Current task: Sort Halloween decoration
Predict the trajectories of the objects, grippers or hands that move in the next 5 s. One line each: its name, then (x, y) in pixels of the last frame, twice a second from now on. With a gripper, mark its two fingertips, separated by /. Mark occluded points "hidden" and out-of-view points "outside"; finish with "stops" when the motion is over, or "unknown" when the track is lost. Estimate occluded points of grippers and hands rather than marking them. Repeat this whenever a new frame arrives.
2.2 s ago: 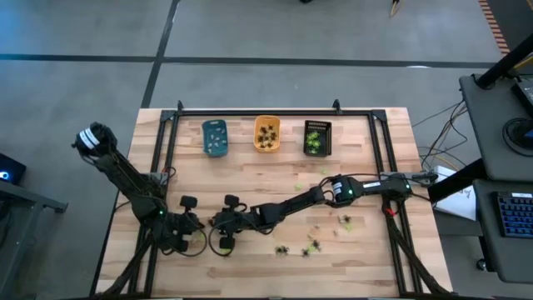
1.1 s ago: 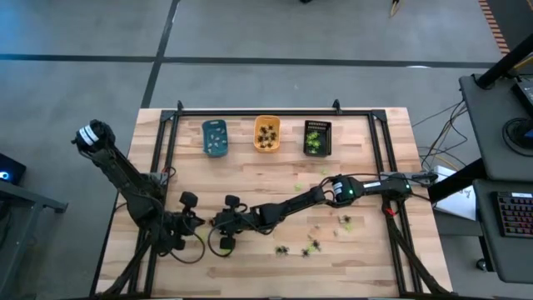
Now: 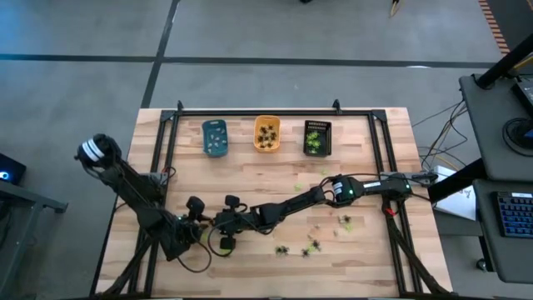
black toy spider: (212, 222) (212, 222) (212, 221) (216, 212) (227, 188) (235, 177) (249, 159) (265, 138) (270, 131) (269, 134) (268, 137)
robot's left gripper: (210, 219)/(208, 225) (210, 222)/(209, 222) (210, 222)/(210, 222) (211, 218)/(211, 218) (224, 189)/(224, 189) (229, 179)/(229, 179) (247, 165)/(247, 165) (264, 136)/(264, 136) (266, 129)/(267, 130) (270, 134)/(271, 138) (281, 166)/(281, 170)
robot's right gripper: (214, 224)/(215, 219) (214, 224)/(215, 220) (213, 225)/(214, 219) (231, 222)/(231, 213) (253, 200)/(251, 190) (261, 187)/(259, 177) (282, 185)/(282, 174) (288, 186)/(288, 176) (288, 187)/(288, 177) (289, 188)/(290, 179) (300, 192)/(303, 185)

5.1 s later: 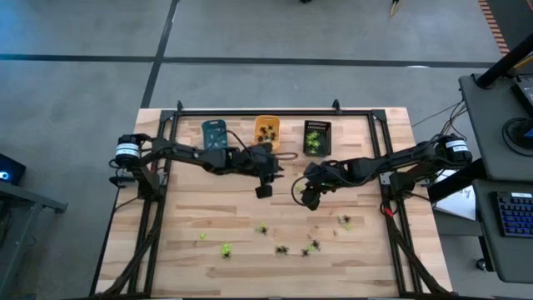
robot's left gripper: (283, 171)/(283, 175) (290, 184)/(290, 187) (295, 186)/(295, 186) (295, 185)/(295, 185) (293, 184)/(293, 184) (298, 184)/(298, 184) (295, 187)/(295, 187) (294, 187)/(294, 187) (292, 186)/(292, 186) (291, 186)/(291, 186) (286, 182)/(286, 182)

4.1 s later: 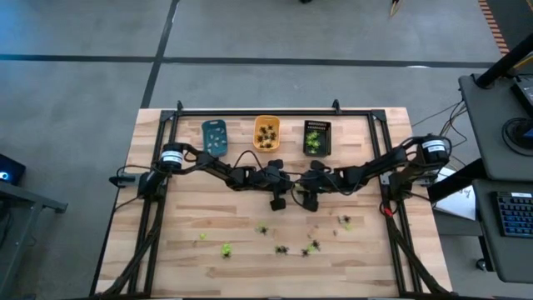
green toy spider: (297, 186) hidden hidden hidden hidden hidden hidden hidden (313, 141) stops
robot's left gripper: (292, 186)/(292, 186) (290, 186)/(290, 186) (285, 180)/(285, 180) (272, 168)/(272, 168) (256, 164)/(256, 164) (256, 168)/(256, 168) (256, 168)/(256, 168) (258, 171)/(258, 171) stops
robot's right gripper: (298, 191)/(300, 182) (300, 193)/(301, 187) (297, 189)/(297, 187) (294, 181)/(294, 181) (299, 150)/(299, 149) (322, 131)/(322, 131) (319, 133)/(323, 132) (310, 133)/(315, 130) (297, 168)/(300, 164) (300, 194)/(302, 191) (308, 210)/(311, 207)

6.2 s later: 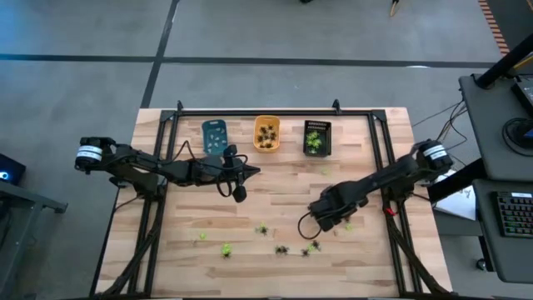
translucent toy spider: hidden hidden hidden hidden hidden hidden (242, 136) (226, 127) (216, 128) (213, 135) (213, 137)
robot's left gripper: (260, 170)/(260, 170) (260, 170)/(260, 170) (260, 170)/(260, 170) (260, 170)/(260, 170) (260, 171)/(260, 171) (247, 168)/(247, 168) (234, 173)/(234, 173) (229, 177)/(229, 177) (226, 169)/(226, 169) stops
robot's right gripper: (338, 219)/(343, 215) (338, 220)/(343, 216) (337, 218)/(342, 214) (337, 217)/(337, 217) (323, 204)/(323, 204) (271, 171)/(271, 171) (242, 135)/(242, 135) (225, 123)/(225, 123) (218, 125)/(218, 125) (214, 131)/(215, 129) (218, 140)/(220, 135)

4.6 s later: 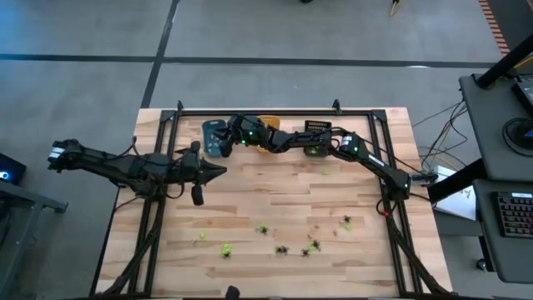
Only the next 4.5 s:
robot's left gripper: (227, 170)/(227, 170) (226, 174)/(226, 174) (227, 185)/(227, 185) (224, 206)/(224, 206) (210, 227)/(210, 227) (201, 236)/(201, 237) (201, 233)/(202, 239) (202, 234)/(203, 240) (203, 234)/(204, 237) (207, 233)/(207, 233)
robot's right gripper: (214, 132)/(216, 129) (227, 145)/(229, 140) (272, 172)/(273, 168) (289, 193)/(288, 188) (291, 193)/(291, 189) (288, 192)/(288, 188) stops

